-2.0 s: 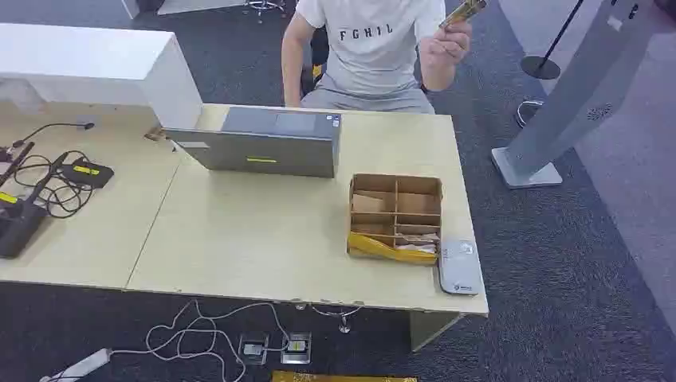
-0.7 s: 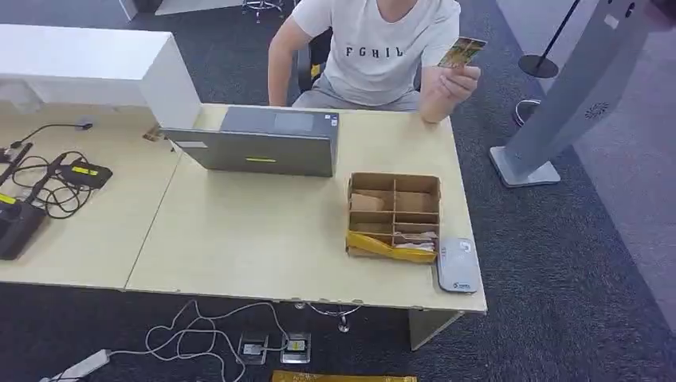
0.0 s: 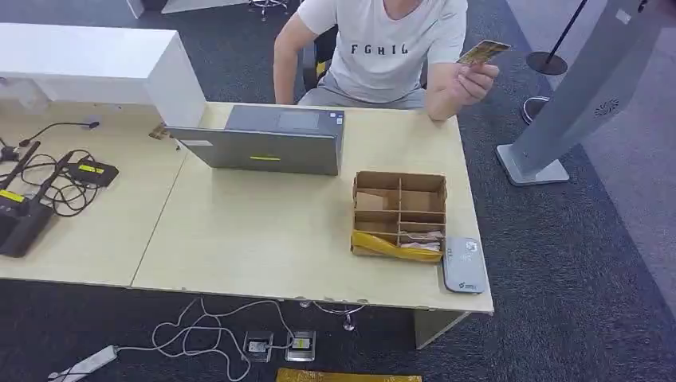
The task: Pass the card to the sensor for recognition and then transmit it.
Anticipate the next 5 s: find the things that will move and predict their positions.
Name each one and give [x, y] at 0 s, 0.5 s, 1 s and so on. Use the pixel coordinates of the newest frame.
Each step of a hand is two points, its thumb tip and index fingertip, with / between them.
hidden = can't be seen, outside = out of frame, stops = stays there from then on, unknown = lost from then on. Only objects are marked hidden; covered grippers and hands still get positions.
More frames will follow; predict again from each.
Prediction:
yellow printed card: [483, 54] [481, 54] [475, 54] [490, 73] [505, 92] [514, 110] [512, 125] hidden [512, 147] [508, 173] [509, 196]
hand (human) on the left: [472, 66]/[491, 70] [469, 66]/[488, 70] [465, 66]/[485, 70] [483, 79]/[501, 84] [502, 92]/[516, 99] [512, 105]/[524, 114] [509, 120]/[519, 130] [507, 124]/[516, 137] [467, 118]/[471, 131] [383, 84]/[383, 93] [350, 66]/[345, 75]
right hand (robot): outside outside outside outside outside [537, 89]/[538, 48] [525, 107]/[526, 66] [518, 122]/[522, 89] [516, 140]/[514, 124] [514, 167]/[506, 155] [516, 191]/[507, 179]

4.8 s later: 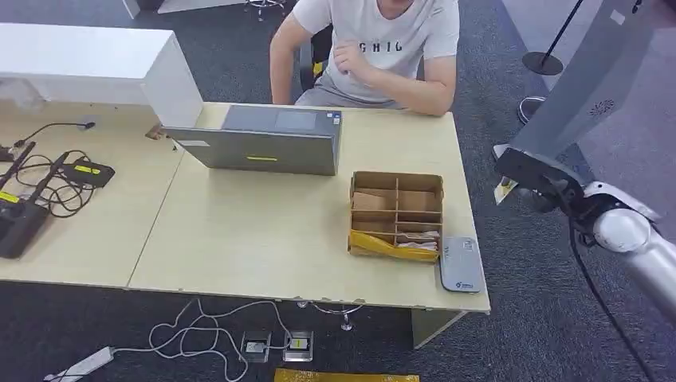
yellow printed card: [506, 188] [513, 208] [513, 240] [501, 259] [471, 259] [459, 260] [457, 262] [476, 250] [520, 221] [502, 179] [483, 137]
hand (human) on the left: [343, 46]/[337, 56] [361, 96]/[357, 104] [360, 97]/[355, 106] [359, 98]/[354, 107] [358, 99]/[353, 108] [358, 99]/[352, 109] [357, 99]/[352, 110] [357, 100]/[352, 110] [357, 100]/[352, 110] [393, 100]/[387, 110] [429, 99]/[423, 111]
right hand (robot): [512, 183]/[504, 171] [521, 203]/[511, 190] [521, 236]/[511, 225] [511, 257]/[500, 246] [482, 258]/[473, 246] [470, 260]/[461, 247] [468, 262]/[458, 250] [487, 249]/[478, 237] [529, 217]/[521, 206] [510, 179]/[503, 166] [491, 141]/[485, 126]

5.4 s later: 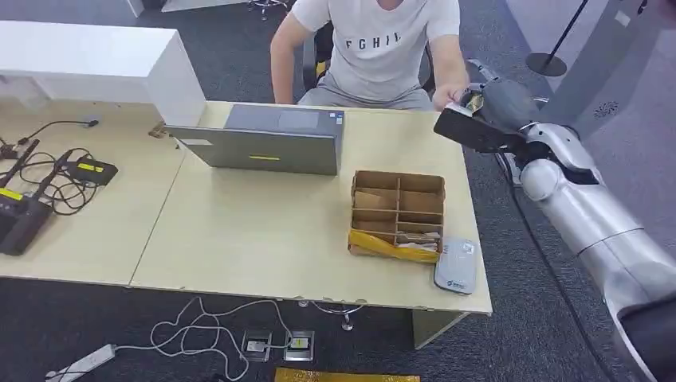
yellow printed card: [469, 103] [446, 103] [420, 100] [406, 121] [395, 136] [397, 128] [398, 121] stops
hand (human) on the left: [458, 99]/[451, 111] [440, 101]/[432, 112] [420, 102]/[410, 112] [404, 118]/[399, 129] [390, 129]/[390, 140] [388, 118]/[391, 130] [386, 108]/[392, 120] stops
right hand (robot): [475, 110]/[470, 94] [474, 119]/[469, 91] [475, 129]/[470, 87] [511, 149]/[509, 108] [534, 172]/[537, 128] [513, 205]/[516, 148] [491, 238]/[496, 167] [467, 269]/[472, 199] [451, 270]/[457, 204] [426, 265]/[433, 200] [411, 265]/[420, 200]

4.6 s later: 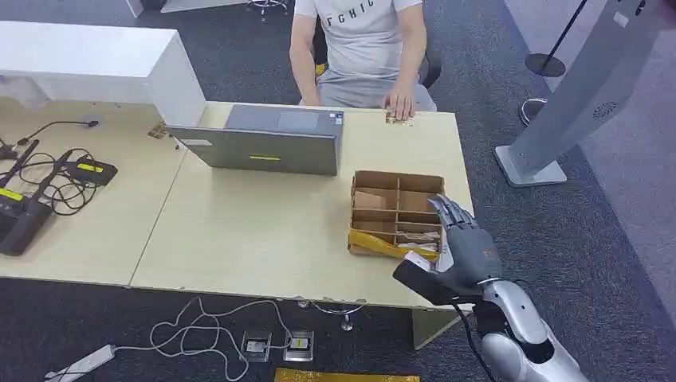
right hand (robot): [420, 264]/[428, 199] [409, 265]/[418, 201] [402, 265]/[411, 204] [402, 263]/[411, 204] [404, 261]/[413, 202] [403, 259]/[413, 198] [397, 254]/[407, 193] [395, 254]/[406, 195] stops

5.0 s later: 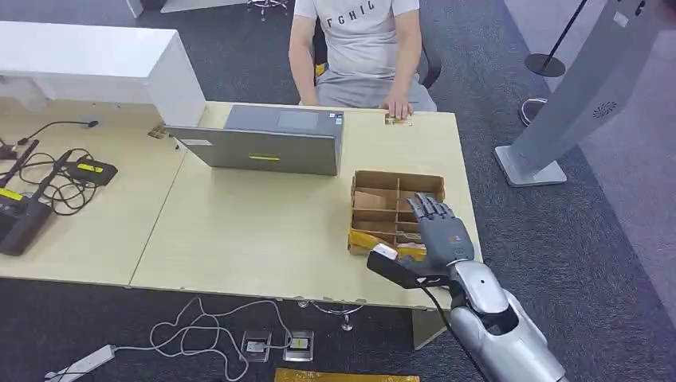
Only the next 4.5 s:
small white packet: [417, 236] [417, 236] hidden hidden hidden [433, 190] [456, 137] [473, 109] [474, 115] hidden
hand (human) on the left: [380, 107]/[392, 117] [380, 107]/[392, 117] [380, 107]/[392, 117] [380, 107]/[392, 117] [380, 107]/[392, 117] [379, 106]/[392, 117] [392, 100]/[403, 117] [436, 104]/[453, 111] [464, 117]/[484, 111] [454, 125]/[468, 123]
right hand (robot): [397, 256]/[408, 199] [397, 254]/[406, 199] [401, 248]/[406, 208] [407, 238]/[407, 223] [409, 236]/[408, 226] [421, 213]/[419, 202] [457, 146]/[454, 134] [479, 116]/[477, 101] [472, 125]/[472, 110] [458, 134]/[456, 120]

